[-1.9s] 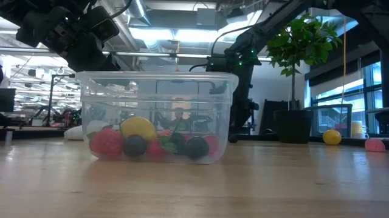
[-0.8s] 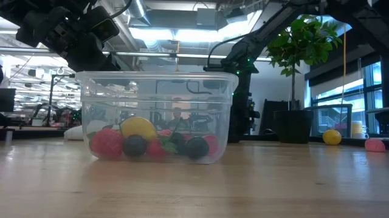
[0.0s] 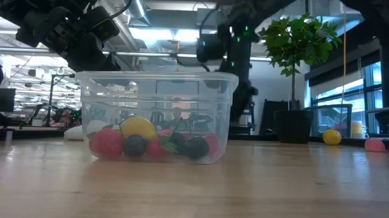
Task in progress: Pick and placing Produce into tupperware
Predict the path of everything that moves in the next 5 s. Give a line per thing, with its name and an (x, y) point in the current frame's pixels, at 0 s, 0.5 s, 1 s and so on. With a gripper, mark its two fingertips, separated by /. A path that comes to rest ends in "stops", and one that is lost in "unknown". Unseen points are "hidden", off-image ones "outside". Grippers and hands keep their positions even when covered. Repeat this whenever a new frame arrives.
dark blueberry: (232, 116) (178, 51) (174, 85) (169, 118) (164, 144) stops
robot's right gripper: (230, 122)/(233, 123) (171, 54)/(173, 60) (158, 108)/(162, 111) (160, 123)/(164, 127) (162, 117)/(167, 125) (199, 55)/(200, 70) (287, 65)/(278, 72) (329, 79)/(334, 84) (360, 125)/(384, 124) (351, 126)/(371, 124) (348, 127)/(366, 124)

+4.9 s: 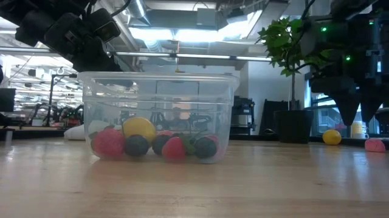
pink raspberry: (375, 145) (375, 145) (375, 145) (374, 145) (356, 132) (270, 64) (192, 24) (168, 78) (171, 110) (173, 129) (173, 131)
robot's right gripper: (349, 127)/(367, 124) (357, 141)/(372, 137) (362, 154)/(378, 150) (367, 153)/(375, 152) (342, 147)/(347, 148) (230, 31)/(231, 38) (180, 15)/(180, 22) (148, 79)/(149, 82) (155, 95)/(156, 97) (154, 93)/(158, 100) (153, 52)/(162, 67)

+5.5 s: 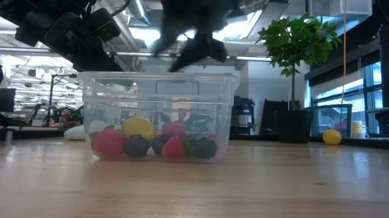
robot's right gripper: (151, 54)/(166, 70) (245, 86)/(253, 80) (218, 85)/(229, 82) (239, 87)/(249, 80) (284, 106)/(295, 91) (311, 114)/(331, 104) (308, 116)/(329, 109) (313, 121)/(335, 114) (322, 139)/(346, 134) (323, 145)/(347, 141) (321, 145)/(345, 141)

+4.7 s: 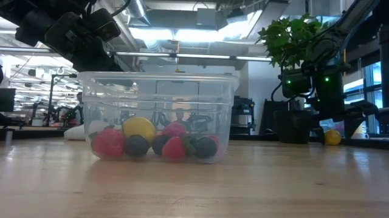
dark blueberry: (162, 145) (162, 145) (162, 145) (162, 145) (162, 145) (162, 145) (162, 145) (160, 145) (149, 146) (143, 147) (143, 147)
yellow lemon: (332, 137) (332, 137) (331, 137) (331, 137) (301, 132) (226, 28) (180, 46) (151, 92) (154, 109) (156, 119) (156, 119)
clear plastic container: (159, 116) (159, 116) (159, 116) (159, 116) (159, 116) (159, 116) (159, 116) (157, 116) (150, 116) (146, 116) (146, 116)
robot's left gripper: (132, 84)/(128, 79) (132, 84)/(128, 80) (132, 84)/(128, 79) (132, 84)/(128, 79) (132, 84)/(128, 79) (132, 84)/(128, 79) (132, 84)/(128, 79) (132, 84)/(128, 80) (132, 84)/(128, 80) (134, 80)/(131, 75) (141, 28)/(136, 18)
robot's right gripper: (322, 145)/(346, 141) (319, 144)/(343, 140) (317, 143)/(339, 140) (322, 142)/(337, 139) (302, 143)/(315, 143) (210, 28)/(212, 46) (156, 33)/(162, 52) (145, 101)/(152, 108) (154, 114)/(162, 119) (154, 58)/(161, 77) outside

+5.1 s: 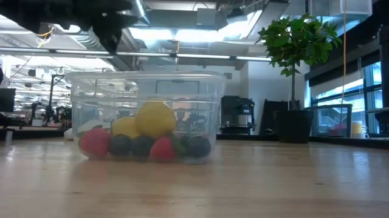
robot's left gripper: (138, 21)/(132, 10) (133, 3)/outside (135, 7)/outside (130, 35)/(130, 33) (120, 46)/(120, 45) (110, 62)/(110, 61) stops
robot's right gripper: outside (258, 0)/(253, 17) (266, 48)/(267, 56) (281, 50)/(281, 53) (297, 55)/(297, 57) (301, 64)/(301, 65) (300, 67)/(300, 69) stops

